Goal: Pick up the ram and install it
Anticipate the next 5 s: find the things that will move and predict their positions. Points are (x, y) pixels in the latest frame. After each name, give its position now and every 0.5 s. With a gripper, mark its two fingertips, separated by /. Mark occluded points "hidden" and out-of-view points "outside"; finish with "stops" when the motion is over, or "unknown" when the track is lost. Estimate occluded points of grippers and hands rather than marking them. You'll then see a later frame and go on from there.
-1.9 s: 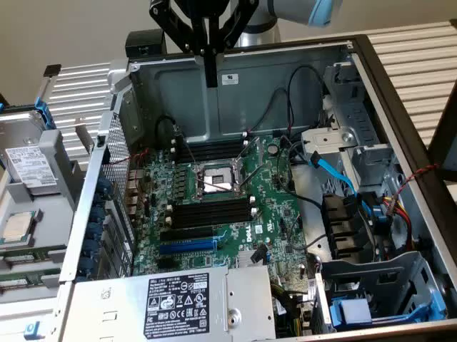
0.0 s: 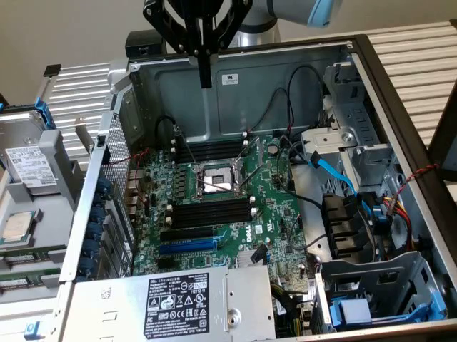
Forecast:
black two-finger gripper: (204, 88)/(209, 88) (193, 89)/(198, 89) (182, 90)/(187, 90) (171, 92)/(177, 92) (163, 93)/(169, 93) (149, 94)/(154, 94) (134, 96)/(139, 95) (118, 98)/(123, 97) (102, 99)/(107, 99) (86, 101)/(91, 100) (69, 104)/(74, 104)

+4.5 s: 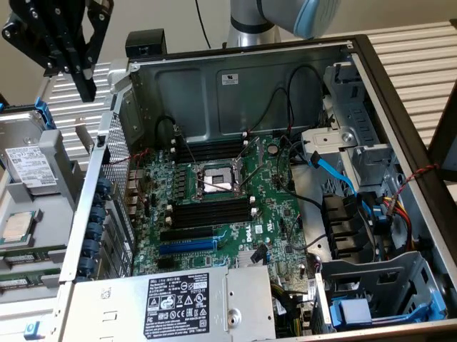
black two-finger gripper: (86, 101)/(91, 100) (69, 104)/(74, 104) (52, 108)/(57, 107) (35, 111)/(40, 110) (16, 115)/(21, 114) (1, 118)/(6, 117) outside outside outside outside outside

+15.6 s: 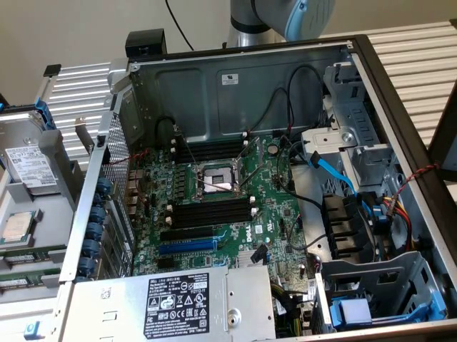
black two-finger gripper: outside outside outside outside outside outside outside outside (0, 214)/(1, 188) (0, 220)/(2, 194) (0, 227)/(3, 201)

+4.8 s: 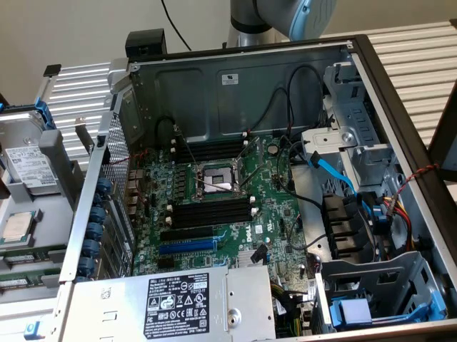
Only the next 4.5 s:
black two-finger gripper: (0, 224)/(3, 198) (0, 230)/(4, 204) (0, 238)/(6, 213) (1, 249)/(7, 223) (7, 255)/(14, 229) (11, 259)/(18, 233) (12, 263)/(19, 236) (13, 266)/(19, 239) (16, 270)/(22, 244) (18, 271)/(24, 247)

